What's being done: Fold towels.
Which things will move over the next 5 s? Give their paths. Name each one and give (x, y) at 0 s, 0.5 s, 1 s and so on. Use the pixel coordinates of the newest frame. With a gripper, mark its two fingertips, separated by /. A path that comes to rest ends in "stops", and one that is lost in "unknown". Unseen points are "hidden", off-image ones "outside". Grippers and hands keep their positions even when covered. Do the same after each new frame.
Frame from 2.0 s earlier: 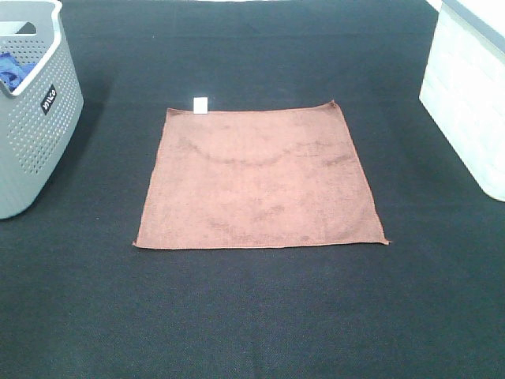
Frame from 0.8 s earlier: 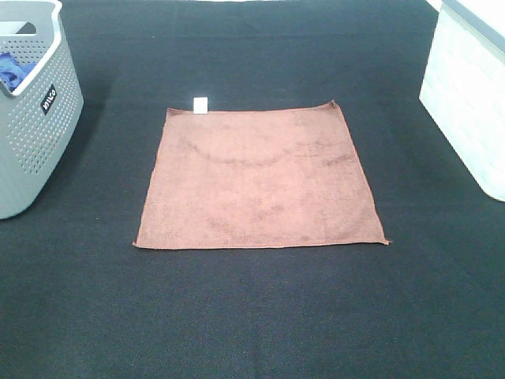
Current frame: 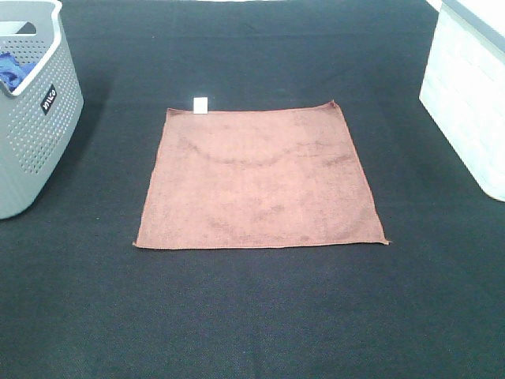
left gripper: outside outside outside outside outside outside outside (119, 188)/(81, 212) (151, 199)/(112, 221) (183, 210)/(143, 230) (189, 223)/(166, 235)
right gripper: outside outside outside outside outside outside outside (410, 161)/(469, 180) (382, 178)/(432, 198) (353, 195)/(396, 217) (345, 210)/(369, 224)

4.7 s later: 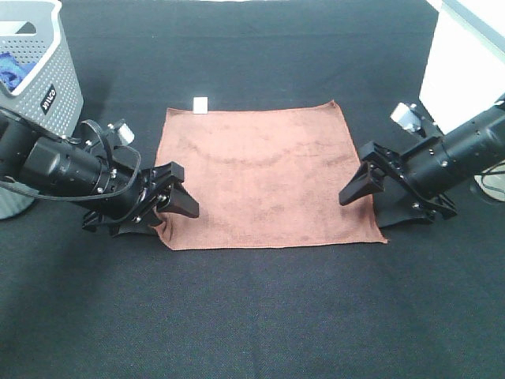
orange towel: (262, 179) (261, 179) (260, 194) (259, 202) (261, 169) (259, 164) (258, 161) (258, 161) (258, 161) (248, 159) (226, 154)
left gripper: (198, 215)/(158, 234) (182, 229)/(173, 236) (165, 252)/(162, 256) (152, 253)/(149, 257) (160, 168)/(156, 172) (172, 149)/(159, 154) (180, 136)/(153, 145) (177, 146)/(134, 158) (182, 159)/(155, 169) (161, 157)/(156, 159) (148, 131)/(144, 134)
right gripper: (340, 203)/(380, 226) (349, 217)/(359, 223) (361, 235)/(365, 239) (368, 232)/(372, 236) (356, 145)/(361, 150) (343, 135)/(356, 143) (335, 129)/(359, 141) (337, 135)/(380, 152) (338, 139)/(382, 155) stops

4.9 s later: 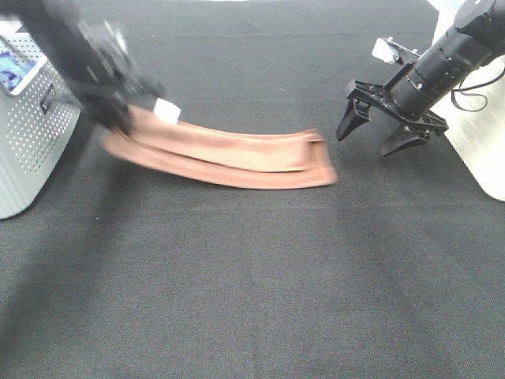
orange towel: (222, 153) (236, 158) (251, 162) stops
left gripper: (130, 130)/(126, 133) (197, 134)/(194, 136) (265, 138)/(261, 140) (299, 123)/(273, 139) (262, 94)/(234, 109) (224, 66)/(195, 80) (208, 62)/(178, 74) (189, 62)/(154, 66) outside outside outside
right gripper: (338, 140)/(382, 155) (338, 140)/(382, 155) (338, 140)/(382, 155) (328, 139)/(372, 156) (286, 134)/(324, 155) (244, 130)/(276, 154) (276, 119)/(310, 142) (316, 104)/(356, 126) (367, 72)/(421, 90) outside outside

